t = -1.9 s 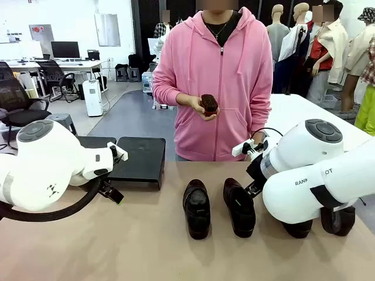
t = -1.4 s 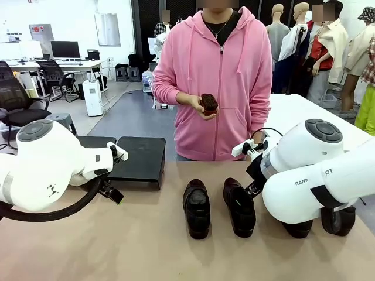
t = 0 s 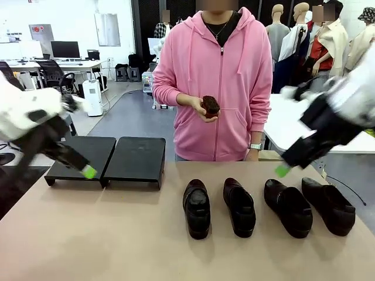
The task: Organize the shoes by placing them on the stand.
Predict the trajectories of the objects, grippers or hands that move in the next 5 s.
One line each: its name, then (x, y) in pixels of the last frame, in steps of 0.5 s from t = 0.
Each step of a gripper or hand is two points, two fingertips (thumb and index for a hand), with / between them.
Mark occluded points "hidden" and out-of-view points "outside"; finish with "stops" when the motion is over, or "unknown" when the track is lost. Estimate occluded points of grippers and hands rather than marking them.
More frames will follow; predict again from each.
black leather shoe: (289, 208) (289, 208) (277, 192) (256, 165) (235, 138) (224, 130) (216, 126) (217, 126) (221, 127) (227, 128) (245, 152)
brown shoe brush: (210, 107) (209, 108) (205, 110) (199, 111) (193, 112) (196, 111) (201, 110) (199, 111) (196, 111) (196, 108) (203, 109)
hand on the left: (206, 114)/(217, 118) (204, 115)/(215, 120) (200, 116)/(211, 122) (194, 118)/(205, 123) (188, 119)/(199, 124) (194, 113)/(202, 119) (203, 105)/(207, 112) (202, 105)/(207, 109) (199, 104)/(205, 108) (199, 102)/(206, 106) (206, 102)/(212, 108)
hand on the right: (246, 163)/(249, 170) (240, 153)/(244, 159) (238, 144)/(242, 153) (238, 134)/(244, 149) (238, 125)/(246, 145) (232, 120)/(239, 141) (224, 116)/(231, 136) (225, 116)/(232, 137) (230, 117)/(237, 139) (235, 118)/(242, 140) (256, 143)/(263, 162)
robot's left gripper: (92, 175)/(73, 166) (20, 149)/outside stops
robot's right gripper: (299, 168)/(278, 174) outside/(353, 154) outside/(353, 156) (327, 165)/(302, 167) outside outside (308, 163)/(282, 162) (305, 149)/(278, 142) outside (356, 169)/(326, 156) (341, 164)/(312, 158)

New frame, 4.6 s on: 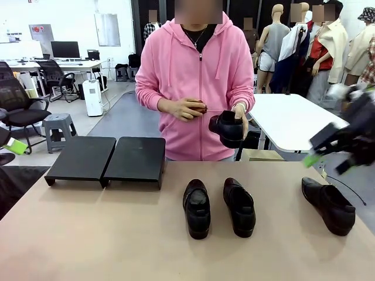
black leather shoe: (197, 209) (197, 209) (197, 209) (197, 209) (197, 209) (197, 209) (197, 209) (197, 209) (197, 209) (203, 200) (210, 191)
black leather shoe: (228, 128) (250, 157) (271, 187) (289, 210) stops
brown shoe brush: (196, 107) (205, 109) (214, 111) (220, 112) (213, 109) (208, 109) (203, 108) (197, 107) (197, 106) (203, 107) (208, 108)
hand on the left: (199, 101)/(206, 106) (208, 103)/(214, 108) (216, 104)/(222, 111) (221, 104)/(227, 112) (214, 102)/(221, 109) (209, 102)/(216, 108) (204, 101)/(210, 106) (199, 100)/(205, 105) (199, 100)/(206, 104) (204, 100)/(211, 106) (209, 101)/(216, 107)
hand on the right: (236, 118)/(243, 140) (261, 150)/(267, 168) (285, 182)/(292, 196) (298, 199)/(303, 210) (265, 157)/(262, 163) outside outside outside outside outside outside
robot's right gripper: (335, 174)/(305, 165) (374, 155)/(345, 147) outside outside (362, 136)/(327, 133) (250, 171)/(222, 174) (223, 201)/(197, 200) (221, 216)/(197, 216) (211, 211)/(199, 211) (208, 209)/(207, 209) (213, 190)/(212, 189)

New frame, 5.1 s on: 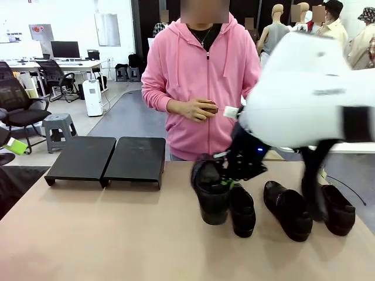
black leather shoe: (211, 190) (200, 207) (190, 224) (129, 245) stops
black leather shoe: (330, 206) (330, 206) (330, 206) (330, 206) (334, 201) (336, 196) hidden hidden (225, 123) stops
brown shoe brush: (209, 108) (216, 110) (223, 112) (225, 115) (224, 114) (223, 114) hidden hidden (200, 105) (201, 104) (204, 101)
hand on the left: (210, 101)/(217, 107) (217, 103)/(224, 110) (224, 105)/(231, 112) (227, 107)/(233, 115) (225, 106)/(232, 114) (223, 106)/(229, 114) (214, 107)/(220, 114) (208, 102)/(214, 108) (204, 101)/(210, 106) (205, 98)/(209, 104) (209, 93)/(211, 102)
hand on the right: outside outside outside (352, 207)/(362, 221) (354, 199)/(363, 209) (356, 194)/(363, 199) outside outside (233, 112)/(239, 136) (234, 113)/(240, 137) (236, 115)/(242, 138)
robot's right gripper: (222, 187)/(221, 187) (229, 215)/(228, 214) (208, 224)/(207, 224) (141, 250)/(140, 250) (138, 251)/(135, 250) (142, 243)/(122, 237) (176, 222)/(140, 214) (184, 226)/(146, 225) (232, 204)/(195, 197) outside/(348, 152) outside/(364, 169)

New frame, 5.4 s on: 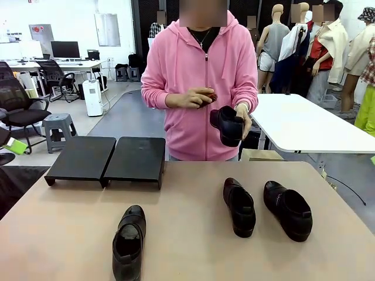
black leather shoe: (228, 125) (238, 123) (248, 121) (250, 120) (246, 119) (244, 118) (243, 116) (242, 111) (239, 109) (236, 111) (237, 113)
brown shoe brush: (206, 98) (220, 103) (231, 104) (233, 103) (230, 102) (229, 103) (227, 101) (225, 99) stops
hand on the left: (212, 90)/(212, 100) (227, 95)/(232, 100) (239, 96)/(247, 100) (241, 96)/(249, 101) (239, 96)/(247, 101) (236, 95)/(242, 101) (235, 93)/(243, 98) (232, 90)/(240, 94) (226, 90)/(232, 93) (227, 90)/(234, 93) (228, 90)/(236, 93)
hand on the right: (238, 117)/(243, 139) (249, 115)/(253, 138) (260, 114)/(264, 137) (262, 112)/(267, 135) (259, 109)/(264, 133) (256, 108)/(262, 132) (254, 105)/(260, 130) (255, 101)/(259, 126) (252, 100)/(254, 125) (249, 103)/(252, 126) (249, 103)/(252, 127)
robot's left gripper: (21, 150)/outside (21, 150)/outside (29, 154)/(5, 150) (82, 197)/(48, 190) (82, 197)/(48, 190) (103, 218)/(63, 214) (148, 223)/(109, 215) (157, 234)/(121, 228) (166, 237)/(131, 234) (158, 254)/(125, 254) (155, 252)/(131, 253)

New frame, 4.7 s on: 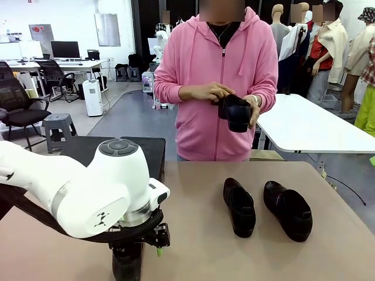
black leather shoe: (129, 246) (130, 244) (131, 242) (103, 223) (38, 181) (9, 156) (26, 151) (57, 141) (71, 142) (69, 144) (69, 148)
robot's left gripper: (160, 254)/(127, 254) (151, 253)/(134, 253) (144, 252)/(143, 252) (137, 232)/(135, 231) (32, 185)/(30, 184) outside outside (69, 141)/(68, 141) (73, 142)/(72, 142) (75, 144)/(74, 144) (72, 148)/(71, 148)

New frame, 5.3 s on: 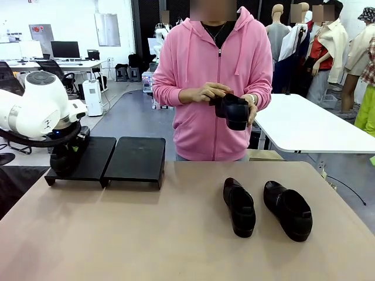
black leather shoe: (233, 111) (233, 109) (232, 109) (228, 108) (224, 107) (226, 107) (228, 110) (239, 117) (282, 147) (331, 195) (332, 210)
brown shoe brush: (220, 98) (219, 97) (217, 97) (205, 86) (197, 85) (198, 87) (197, 91) (198, 94) (204, 97) (205, 100) (207, 100)
hand on the left: (223, 88)/(230, 90) (222, 87)/(230, 89) (220, 88)/(227, 91) (201, 81)/(208, 86) (191, 81)/(199, 86) (192, 83)/(201, 88) (192, 89)/(202, 94) (193, 94)/(204, 100) (200, 95)/(209, 104) (202, 97)/(210, 106) (203, 98)/(211, 107)
hand on the right: (245, 102)/(249, 125) (244, 100)/(248, 124) (244, 100)/(248, 123) (239, 99)/(244, 122) (236, 97)/(240, 121) (238, 98)/(242, 121) (240, 100)/(245, 123) (251, 107)/(256, 128) (298, 137)/(306, 151) (353, 193)/(359, 202) (354, 209)/(358, 213)
robot's left gripper: (74, 149)/(69, 148) (81, 145)/(65, 142) (77, 147)/(51, 148) (14, 159)/outside (2, 162)/outside (7, 164)/outside stops
robot's right gripper: outside/(373, 164) outside/(373, 164) outside/(372, 164) outside/(372, 164) outside/(373, 164) outside/(373, 164) outside/(373, 164) outside/(363, 163) (341, 158)/(308, 147) outside outside

